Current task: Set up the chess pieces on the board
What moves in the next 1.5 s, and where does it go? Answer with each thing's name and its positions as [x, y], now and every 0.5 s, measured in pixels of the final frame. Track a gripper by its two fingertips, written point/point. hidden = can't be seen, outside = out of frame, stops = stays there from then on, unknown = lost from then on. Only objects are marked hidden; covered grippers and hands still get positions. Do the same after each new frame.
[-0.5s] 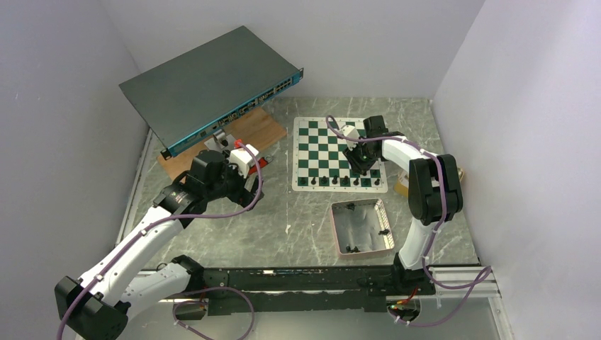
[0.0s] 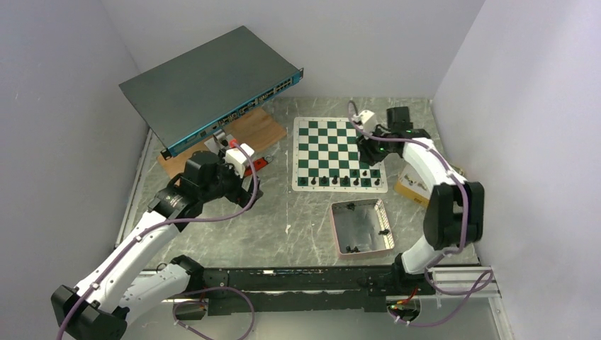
robot's left gripper: [241, 175]/[262, 192] [250, 172]/[269, 188] [251, 157]/[271, 174] [251, 154]/[271, 170]
robot's right gripper: [360, 160]/[367, 153] [394, 162]/[419, 145] [401, 156]/[429, 149] [409, 148]/[439, 149]

